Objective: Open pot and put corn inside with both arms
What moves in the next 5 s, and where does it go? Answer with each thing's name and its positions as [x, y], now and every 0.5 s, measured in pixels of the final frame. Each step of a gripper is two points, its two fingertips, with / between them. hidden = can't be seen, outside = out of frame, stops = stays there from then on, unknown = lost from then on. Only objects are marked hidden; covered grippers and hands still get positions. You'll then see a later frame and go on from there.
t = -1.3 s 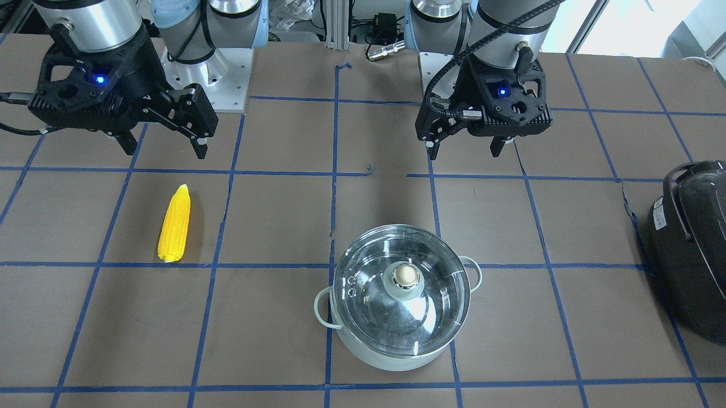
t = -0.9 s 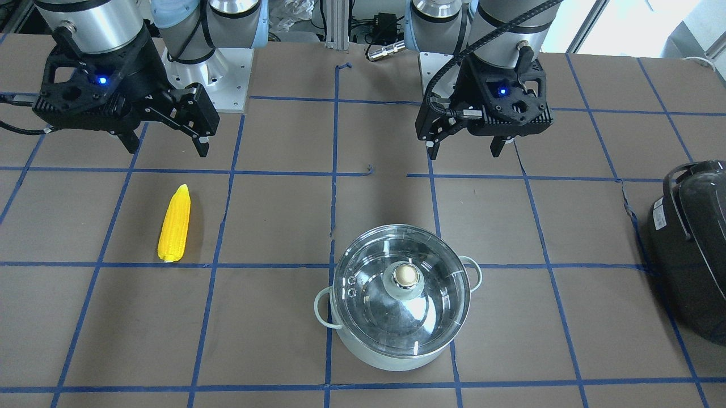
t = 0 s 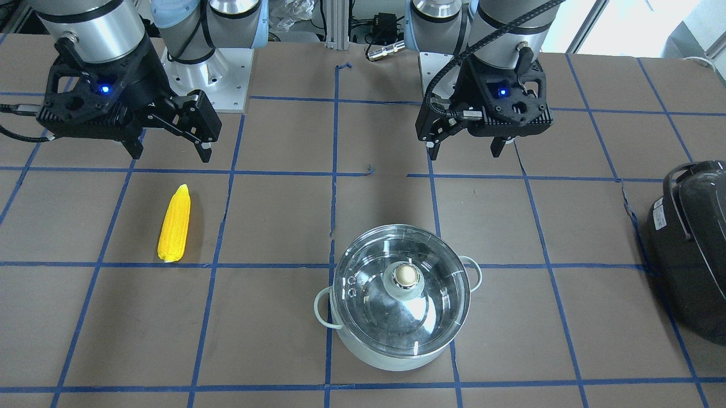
yellow corn cob: [175, 224] [175, 224] [175, 224] [175, 224] [175, 224] [173, 226] [168, 230] [164, 235] [211, 244] [319, 258] [369, 270]
glass pot lid: [402, 288] [402, 288] [402, 288] [402, 288] [402, 288] [412, 289] [440, 291] [469, 293] [506, 291] [553, 284] [560, 280]
robot's left gripper: [491, 154]/[434, 157] [492, 159]/[435, 162] [497, 167]/[442, 171] [480, 227]/[425, 231] [437, 268]/[386, 270] [428, 279]/[383, 281] [420, 285]/[390, 287] [445, 285]/[416, 285] [546, 279]/[518, 276] [589, 282]/[565, 277] [567, 273]/[545, 269]
robot's right gripper: [205, 157]/[143, 154] [204, 161]/[139, 161] [191, 173]/[129, 174] [175, 212]/[119, 211] [188, 232]/[141, 234] [195, 229]/[154, 231] [197, 228]/[160, 230] [181, 236]/[164, 237] [187, 250]/[170, 251] [319, 258]/[299, 258] [408, 275]/[389, 277]

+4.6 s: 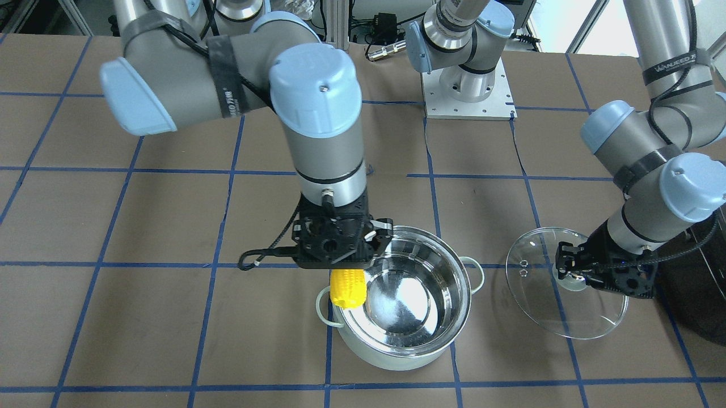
yellow corn cob: [348, 262] [377, 274] [405, 285] [410, 293] [405, 300] stops
glass pot lid: [566, 282] [558, 279] [550, 276] stops
robot's left gripper: [584, 280]/[560, 275] [566, 273]/[544, 269] [590, 261]/[546, 251] [608, 225]/[554, 212] [569, 185]/[510, 179] [512, 172]/[453, 173] stops
robot's right gripper: [356, 263]/[336, 263] [414, 279]/[395, 280] [421, 291]/[403, 292] [433, 293]/[396, 294] [422, 293]/[368, 293] [309, 270]/[254, 267] [236, 192]/[178, 192] [230, 159]/[171, 159] [215, 154]/[152, 157] [208, 154]/[143, 158] [202, 156]/[136, 158]

